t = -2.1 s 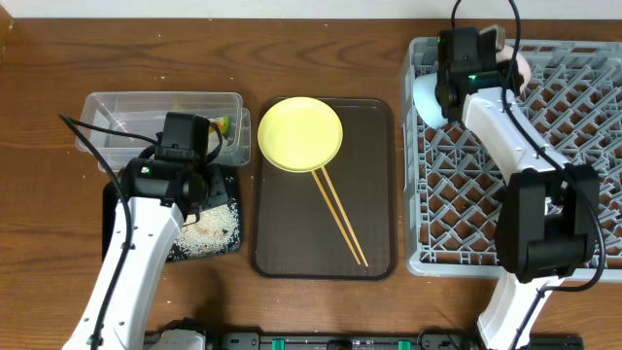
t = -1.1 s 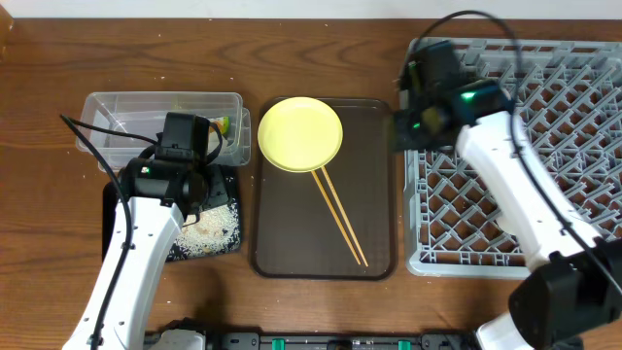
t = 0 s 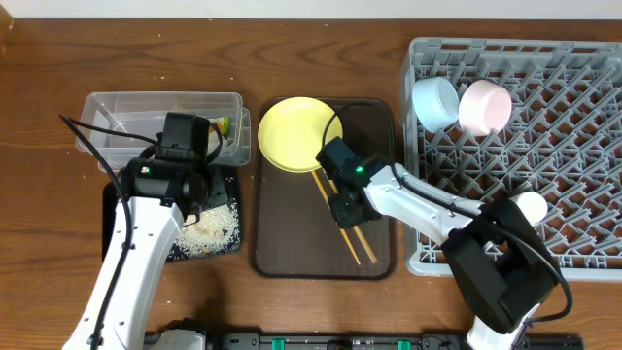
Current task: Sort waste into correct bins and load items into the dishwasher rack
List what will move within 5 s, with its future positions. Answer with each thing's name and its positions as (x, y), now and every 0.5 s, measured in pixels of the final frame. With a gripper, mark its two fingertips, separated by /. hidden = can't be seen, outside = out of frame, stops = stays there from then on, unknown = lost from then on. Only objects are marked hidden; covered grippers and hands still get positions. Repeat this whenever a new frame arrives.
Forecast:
wooden chopstick: (348, 212) (363, 211) (414, 178) (434, 188) (430, 204) stops
wooden chopstick: (334, 216) (334, 216) (334, 216) (334, 216) (334, 216) (334, 216) (335, 217) (336, 218) (336, 182) (335, 163) (334, 162)
robot's right gripper: (350, 215)/(357, 212) (363, 218)/(363, 218) (419, 179)/(419, 179) (434, 187)/(435, 187) (421, 189)/(450, 188) (356, 169)/(384, 160) (322, 229)/(343, 215) (343, 228)/(343, 228) (399, 172)/(399, 172) (404, 160)/(424, 158) (351, 157)/(371, 154)

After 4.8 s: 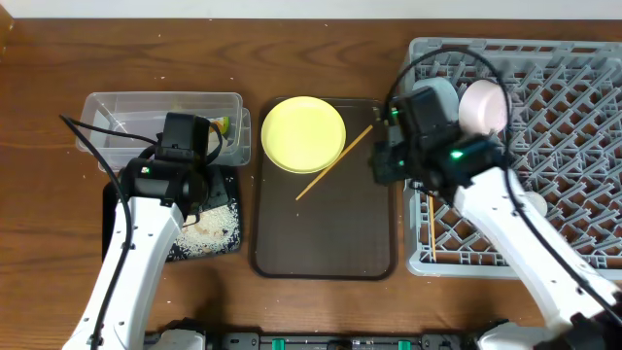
wooden chopstick: (334, 162) (334, 162) (334, 162) (334, 162) (334, 162) (334, 162) (344, 174) (354, 185) (369, 195) (380, 202) (377, 201)
robot's left gripper: (185, 202)/(217, 191) (201, 196)/(232, 184) stops
robot's right gripper: (368, 159)/(387, 155) (344, 138)/(363, 138) (336, 135)/(354, 137) (333, 144)/(352, 145) (333, 147)/(354, 148) (368, 115)/(368, 115) (354, 135)/(354, 135) (354, 159)/(354, 159) (362, 169)/(375, 168) (368, 194)/(387, 193) (367, 212)/(385, 211)

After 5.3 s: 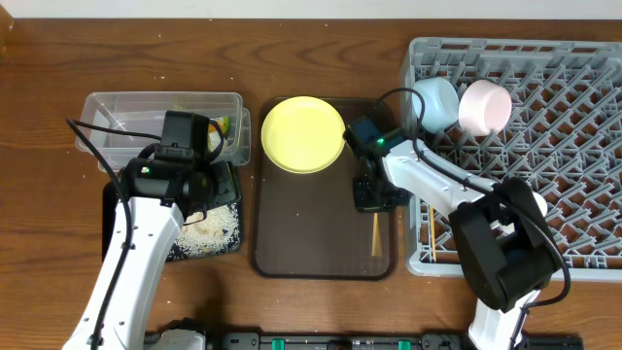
yellow plate: (303, 134) (303, 134) (303, 134) (303, 134) (303, 134) (303, 144) (301, 160) (392, 143) (485, 142) (490, 152) (474, 159)
wooden chopstick: (376, 199) (396, 164) (410, 174) (422, 194) (428, 203) stops
robot's right gripper: (375, 208)/(376, 208) (391, 179)/(391, 179) (437, 183)/(437, 183) (425, 195)/(442, 194) (395, 136)/(415, 134) (332, 128)/(356, 123) (342, 154)/(342, 154) (414, 120)/(414, 120) (562, 138)/(562, 138) (541, 146)/(541, 146) (486, 143)/(502, 140)

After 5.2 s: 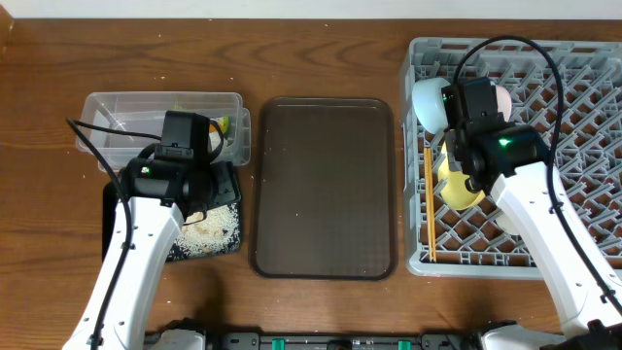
robot's left gripper: (202, 198)/(233, 187) (199, 199)/(235, 186) (200, 178)/(238, 165) (202, 217)/(239, 209) (184, 232)/(231, 227) stops
robot's right gripper: (474, 144)/(494, 141) (459, 141)/(496, 142) (495, 139)/(538, 150) (493, 162)/(541, 174) (489, 199)/(547, 205) (474, 240)/(528, 249) (478, 217)/(534, 221) (455, 198)/(515, 185) (442, 205)/(494, 194) stops

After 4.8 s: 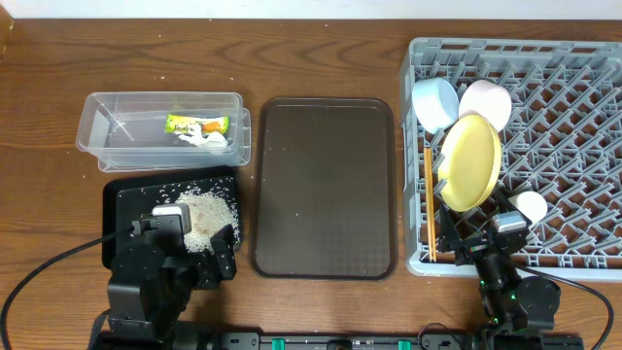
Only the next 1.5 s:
robot's left gripper: (182, 233)/(230, 229) (178, 215)/(223, 208) (172, 204)/(215, 196) (173, 204)/(216, 196)

